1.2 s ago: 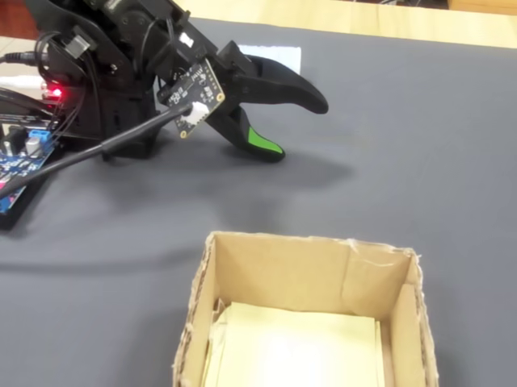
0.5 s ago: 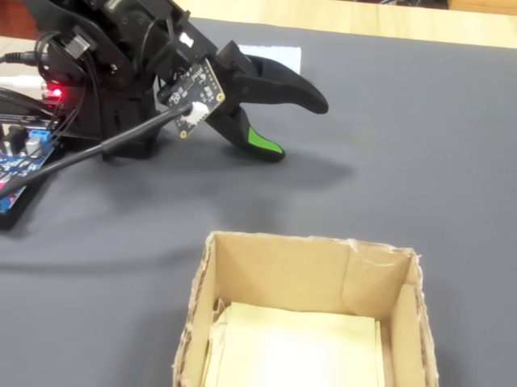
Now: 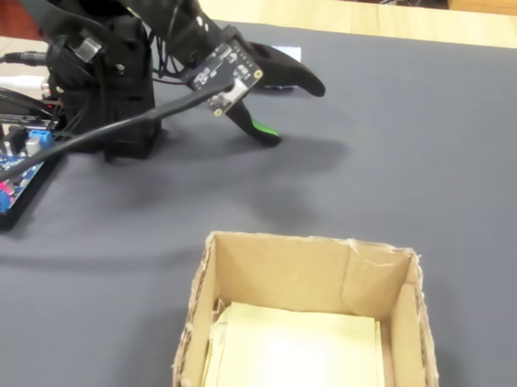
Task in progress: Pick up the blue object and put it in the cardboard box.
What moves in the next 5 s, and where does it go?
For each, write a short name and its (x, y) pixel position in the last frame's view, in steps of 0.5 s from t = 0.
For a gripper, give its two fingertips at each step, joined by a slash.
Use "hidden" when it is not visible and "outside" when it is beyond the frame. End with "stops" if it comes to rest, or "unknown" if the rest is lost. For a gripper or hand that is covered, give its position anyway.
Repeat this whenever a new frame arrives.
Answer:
light blue cylindrical roll: (264, 66) (264, 66) (264, 66) (268, 69) (277, 73) (308, 71) (384, 47) (389, 108) (346, 216) (317, 338) (313, 385)
black gripper with green pad: (322, 93)/(279, 140) (292, 89)/(272, 105) (262, 85)/(265, 69) (258, 89)/(268, 60) (272, 96)/(280, 68) (300, 90)/(309, 65) (396, 33)/(374, 63) (411, 95)/(375, 125) (363, 229)/(338, 219) (326, 301)/(312, 262) (415, 234)/(363, 247)

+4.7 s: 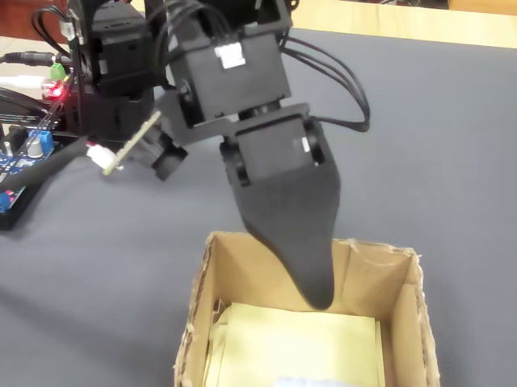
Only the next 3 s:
black gripper with green pad: (322, 307)/(309, 264) (448, 181)/(384, 220) (435, 70)/(382, 135) (367, 85)/(321, 140) (341, 100)/(297, 152) (326, 110)/(282, 160) (326, 110)/(282, 160)

